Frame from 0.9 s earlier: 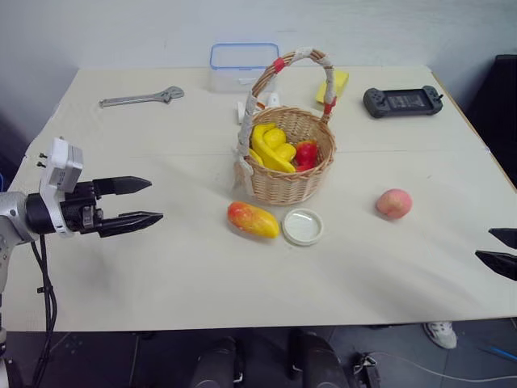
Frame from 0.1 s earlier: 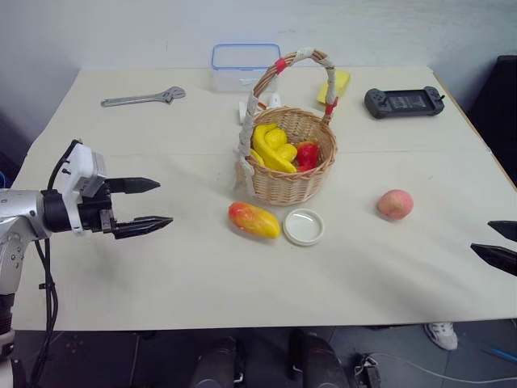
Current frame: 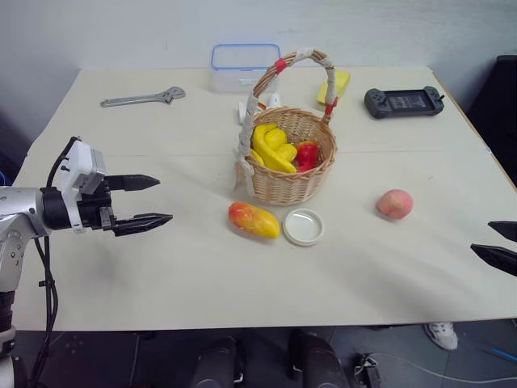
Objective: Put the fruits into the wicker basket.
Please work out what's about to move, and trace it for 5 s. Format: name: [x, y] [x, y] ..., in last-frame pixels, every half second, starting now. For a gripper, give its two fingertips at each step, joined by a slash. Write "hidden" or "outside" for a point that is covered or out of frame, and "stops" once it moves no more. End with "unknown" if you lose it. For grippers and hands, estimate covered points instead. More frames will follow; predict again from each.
small white dish: [304, 226] [300, 226] [297, 226] [295, 226] [363, 241] [422, 249] [436, 250] [442, 248] stops
red and yellow mango: [254, 220] [251, 220] [247, 221] [245, 221] [248, 221] [250, 221] [252, 221] [255, 217] [248, 217] [280, 164] [295, 142]
pink peach: [395, 204] [391, 202] [387, 201] [385, 200] [388, 201] [390, 203] stops
wicker basket: [287, 144] [282, 144] [278, 143] [275, 143] [280, 144] [282, 144] stops
left gripper: [161, 182]/[173, 217] [186, 189]/[190, 229] [212, 196]/[207, 241] [233, 202]/[221, 251] [243, 196]/[232, 244] [249, 196]/[238, 242] [249, 205]/[238, 245] [255, 206]/[245, 241] [247, 206]/[242, 229] [270, 156]/[278, 175] [281, 130]/[298, 144]
right gripper: [487, 223]/[470, 245] [418, 226]/[406, 246] [348, 228]/[343, 247] [291, 234]/[291, 244] [361, 252]/[359, 258] [409, 249]/[407, 264] [398, 222]/[402, 260] [387, 206]/[389, 256] [381, 204]/[379, 252] [379, 184]/[371, 229] [377, 174]/[366, 217]

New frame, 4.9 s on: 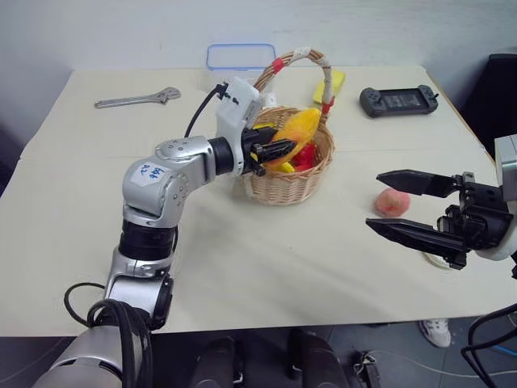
small white dish: [442, 249] [445, 250] [444, 249] [438, 245] [436, 244] [430, 240] [430, 237] [431, 238] hidden hidden [435, 242]
red and yellow mango: [292, 138] [305, 158] [307, 160] [301, 159] [300, 159] [293, 159] [290, 158] [292, 157] [289, 156] [286, 155] [333, 154]
pink peach: [392, 202] [395, 203] [394, 203] [388, 200] [387, 200] [382, 163] [313, 143] [279, 137] [277, 133] [274, 127] [343, 132]
wicker basket: [285, 143] [286, 143] [286, 144] [279, 143] [277, 143] [270, 143] [267, 142] [269, 141] [265, 141] [262, 140] [327, 138]
left gripper: [283, 132]/[297, 143] [274, 123]/[302, 147] [265, 140]/[271, 185] [267, 161]/[262, 209] [268, 160]/[264, 210] [239, 134]/[248, 176] [227, 132]/[241, 172] [223, 136]/[239, 175] [223, 127]/[242, 166] [224, 117]/[244, 156] [232, 116]/[251, 156]
right gripper: [376, 177]/[365, 221] [385, 162]/[368, 201] [451, 198]/[424, 220] [445, 201]/[415, 216] [404, 193]/[378, 204] [390, 160]/[363, 170] [319, 135]/[294, 150] [310, 106]/[284, 126] [315, 99]/[292, 112] [308, 99]/[291, 107] [383, 107]/[372, 113]

